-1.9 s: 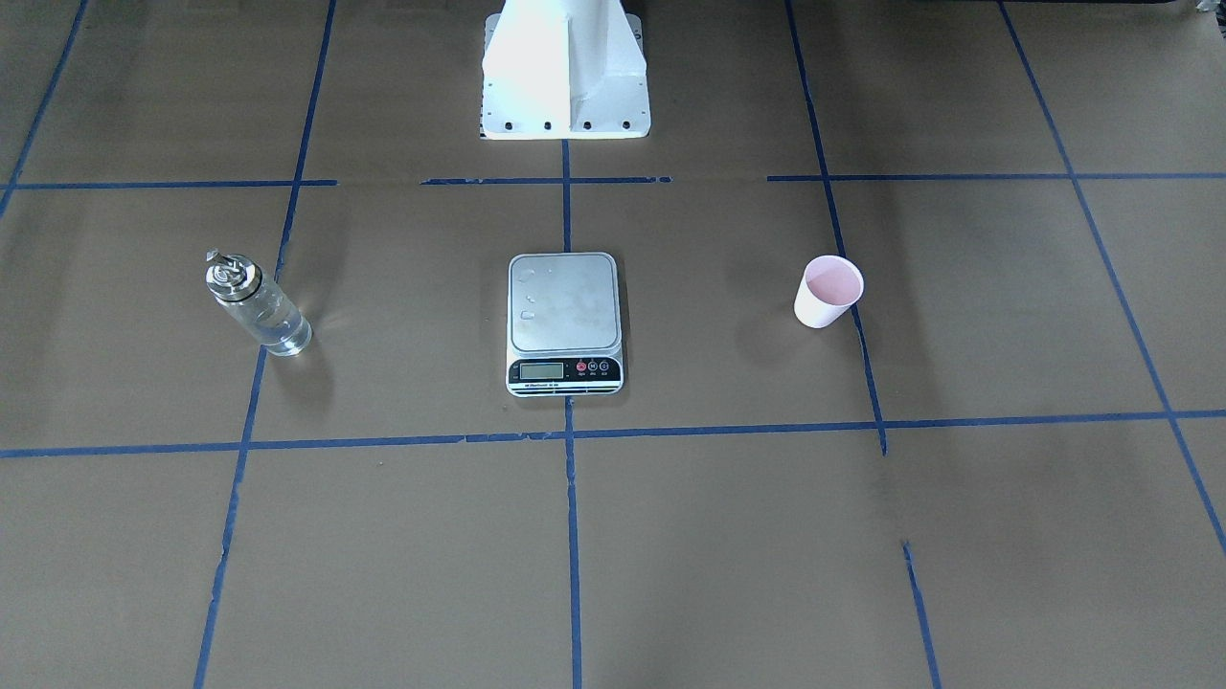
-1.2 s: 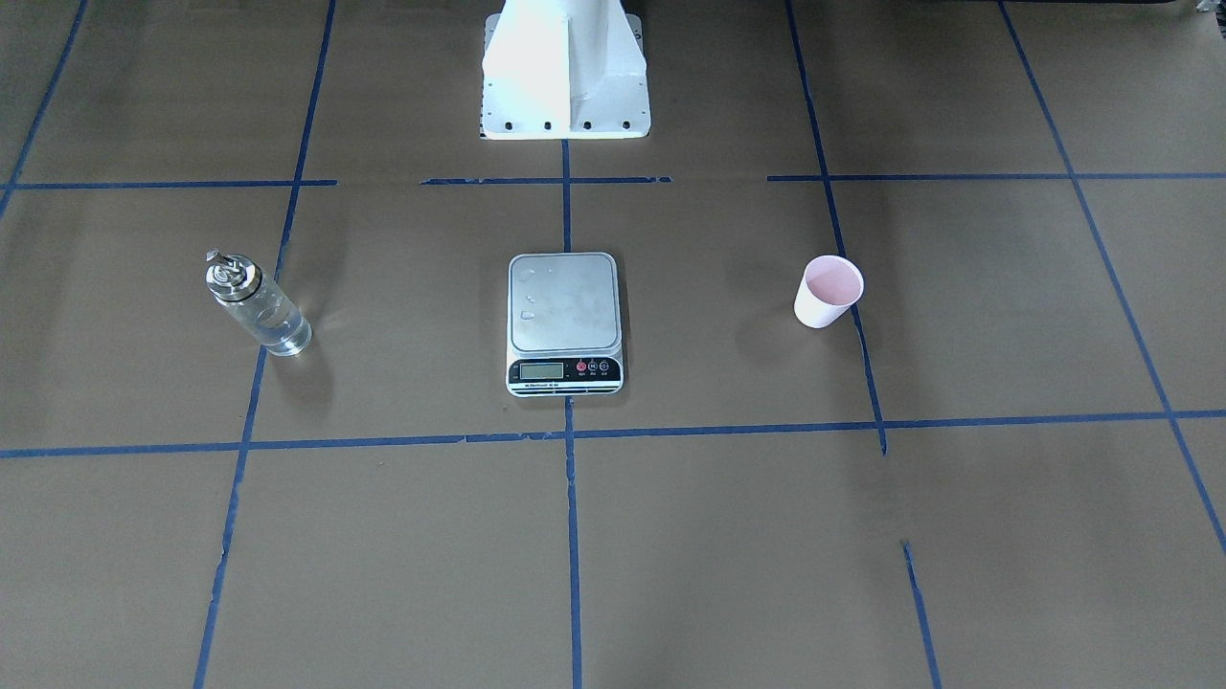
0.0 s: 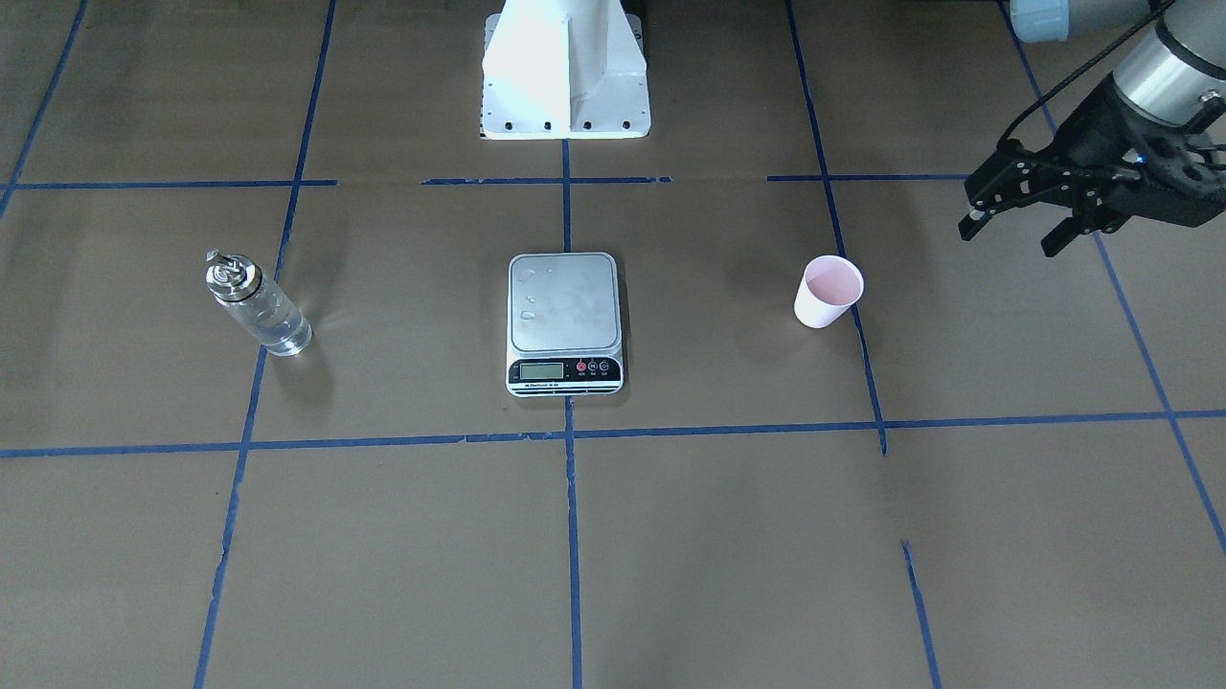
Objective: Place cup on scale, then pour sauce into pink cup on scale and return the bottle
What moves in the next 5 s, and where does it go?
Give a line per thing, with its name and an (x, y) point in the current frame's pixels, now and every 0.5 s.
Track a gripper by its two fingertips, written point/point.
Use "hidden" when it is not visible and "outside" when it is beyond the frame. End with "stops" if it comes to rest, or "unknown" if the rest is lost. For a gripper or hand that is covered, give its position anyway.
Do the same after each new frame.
pink cup: (828, 291) (828, 291) (828, 291) (828, 291) (828, 291) (828, 291) (785, 274) (733, 254) (680, 237) (611, 252) (570, 263)
robot's left gripper: (1020, 251)/(944, 235) (929, 253)/(862, 255) (913, 255)/(852, 261) (900, 262)/(840, 269) (887, 266)/(831, 272) (865, 273)/(836, 276) (840, 263)/(838, 263) (803, 234)/(801, 234) (707, 219)/(704, 219) (619, 239)/(617, 240) (589, 247)/(587, 248)
robot's right gripper: outside outside outside outside outside outside outside outside outside outside (6, 163)/outside

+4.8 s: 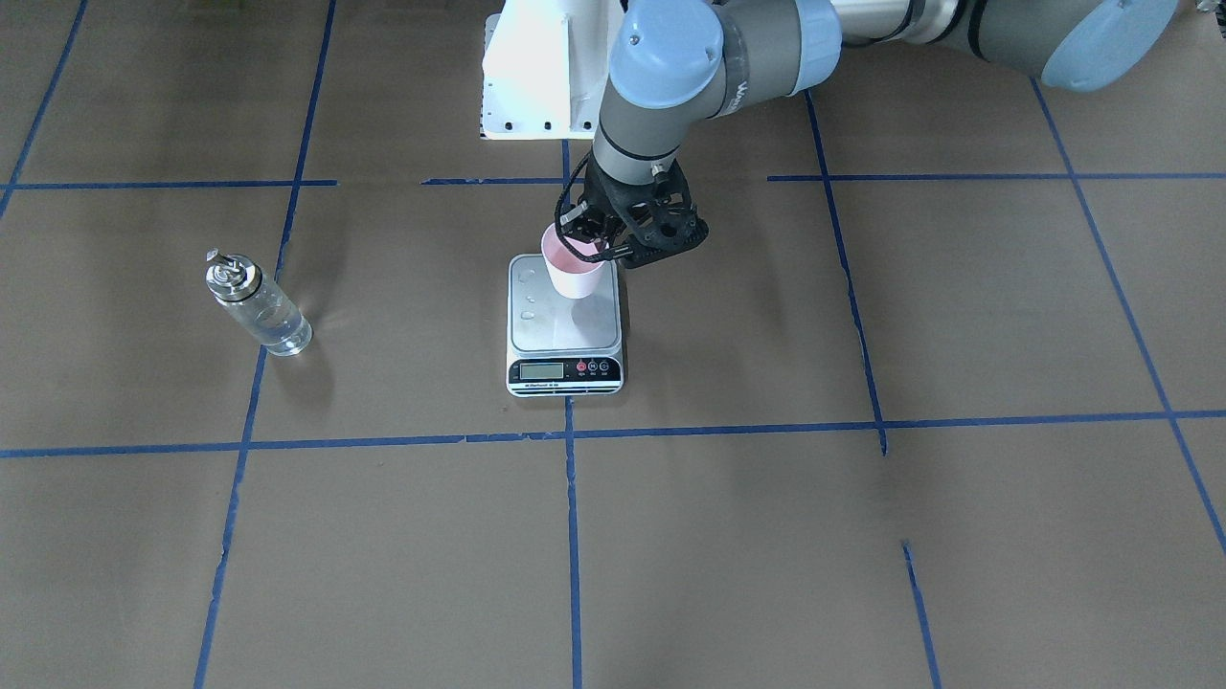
pink cup: (573, 260) (567, 266) (561, 272) stops
robot's left gripper: (597, 245)/(595, 246) (584, 245)/(582, 246) (586, 249)/(584, 249) (585, 260)/(583, 261) (594, 266)/(578, 270) (654, 272)/(586, 287) (764, 271)/(687, 278) (867, 267)/(788, 263) (929, 277)/(849, 270) (949, 282)/(868, 274) (1000, 288)/(918, 276)
robot's right gripper: outside (35, 147)/outside (57, 139)/outside (77, 131)/(2, 141) (112, 119)/(38, 127) (173, 96)/(98, 103) (245, 104)/(168, 105) (276, 134)/(197, 133) (271, 190)/(198, 198) (271, 218)/(199, 228) (296, 245)/(223, 255)

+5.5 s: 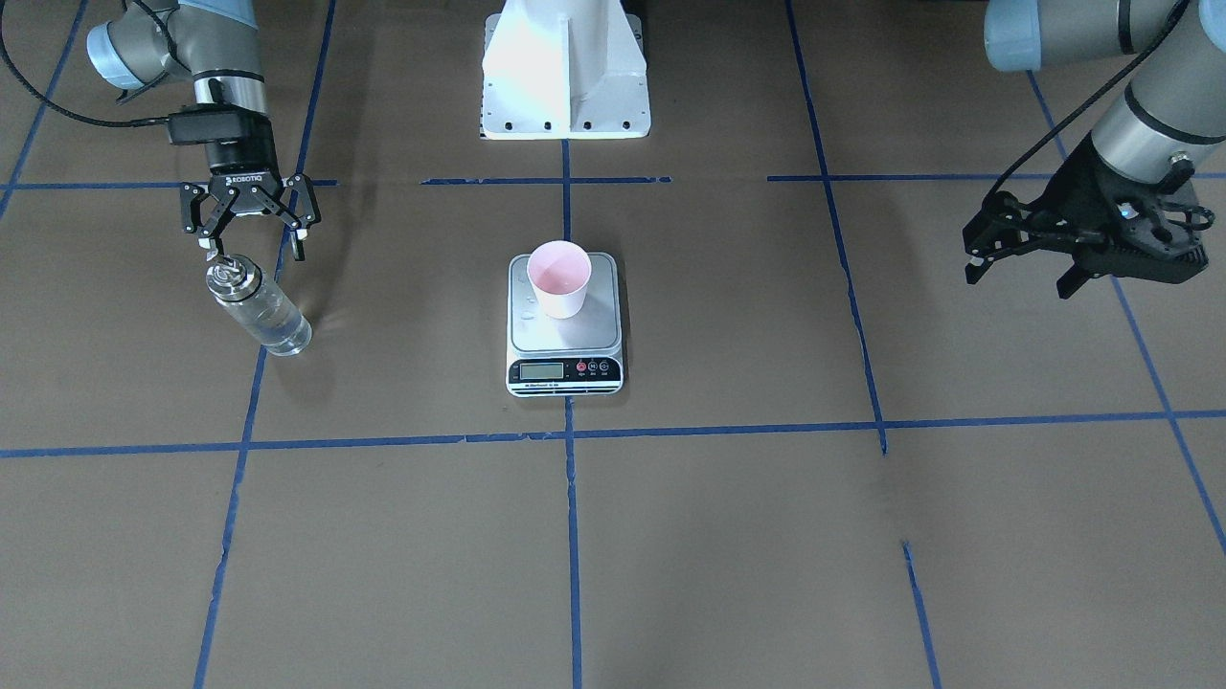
clear glass bottle with metal spout: (261, 306) (261, 306) (261, 306) (261, 306) (261, 306) (261, 306) (262, 309) (262, 312) (287, 305) (315, 297) (338, 287)
robot's left gripper: (1056, 291)/(971, 277) (1083, 293)/(997, 279) (1126, 305)/(1036, 291) (1132, 306)/(1040, 292) (1133, 305)/(1042, 292) (1137, 306)/(1045, 292) (1140, 304)/(1047, 291) (1159, 302)/(1064, 290) outside/(1165, 294) outside outside
robot's right gripper: (299, 263)/(226, 271) (290, 274)/(216, 280) (309, 289)/(234, 296) (315, 305)/(240, 311) (305, 316)/(230, 321) (318, 332)/(244, 337) (309, 345)/(255, 352) (304, 344)/(243, 354) (322, 340)/(256, 348) (350, 343)/(284, 346) (372, 320)/(315, 314)

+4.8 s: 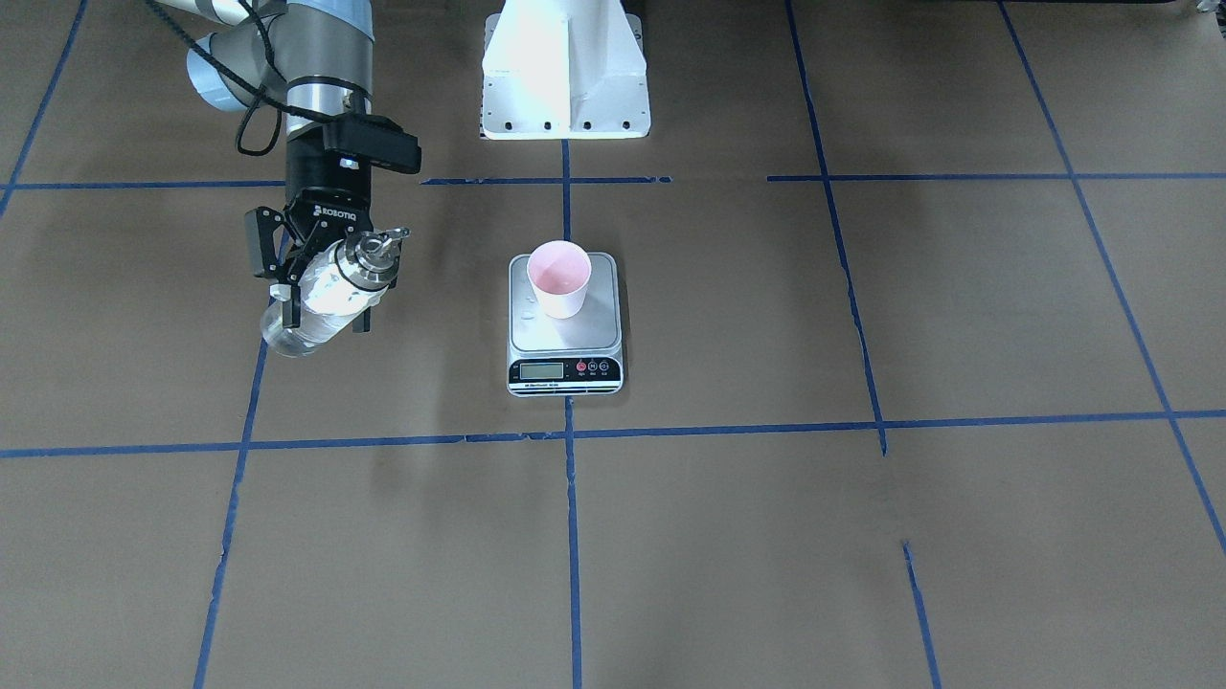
clear glass bottle with metal spout: (329, 293) (348, 280) (367, 268) (380, 273) (392, 277) (396, 274) (401, 271) (414, 267) stops
robot's right gripper: (361, 333)/(299, 331) (382, 308)/(331, 297) (386, 306)/(343, 291) (400, 316)/(365, 300) (408, 311)/(381, 292) (406, 309)/(388, 287) (410, 306)/(397, 283) (421, 304)/(413, 279) stops

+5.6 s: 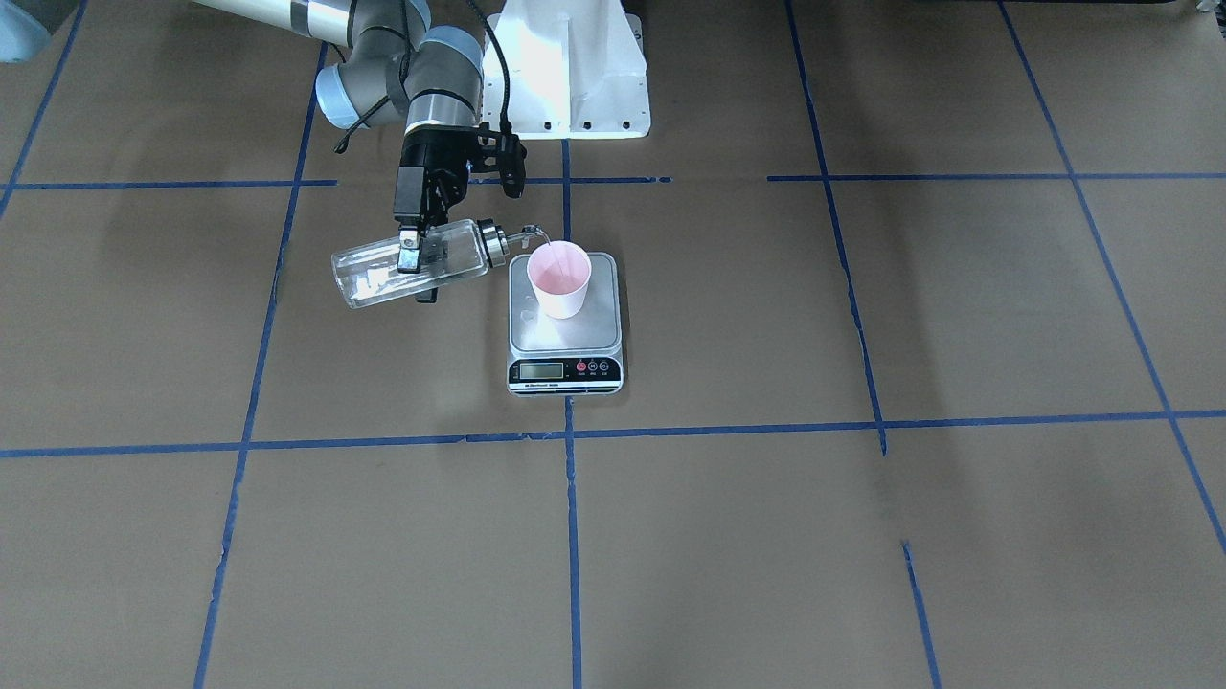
clear glass bottle with metal spout: (421, 262) (425, 254) (428, 246) (375, 277) (309, 315) (270, 330) (245, 331) (221, 333) (228, 327) stops
robot's right gripper: (427, 300)/(413, 274) (438, 291)/(411, 267) (451, 283)/(409, 266) (437, 305)/(380, 300) (343, 359)/(279, 362) (303, 374)/(245, 375) (254, 379)/(200, 377) (254, 368)/(200, 366) (262, 362)/(209, 360) stops

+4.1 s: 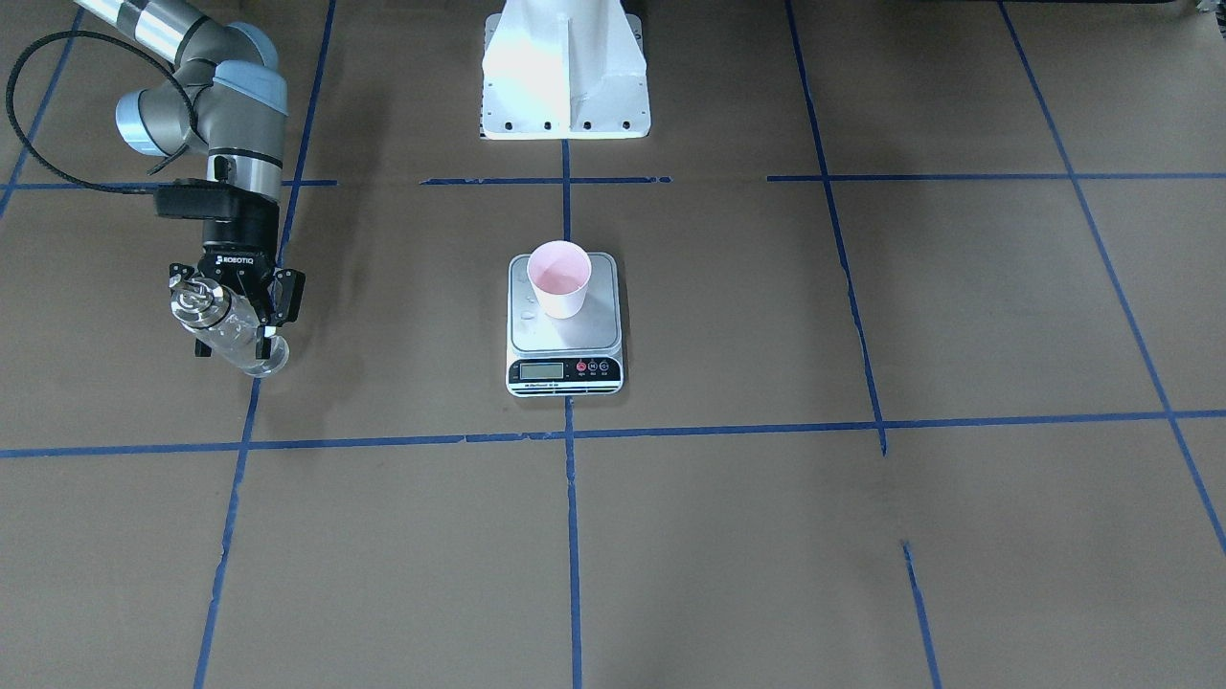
robot's right gripper: (263, 361)/(210, 359) (260, 359)/(207, 357) (259, 357)/(207, 356) (256, 358)/(204, 357) (259, 356)/(208, 356) (264, 354)/(213, 354) (262, 355)/(211, 355) (262, 356)/(209, 355) (271, 350)/(203, 350) (275, 333)/(202, 334) (268, 299)/(195, 302)

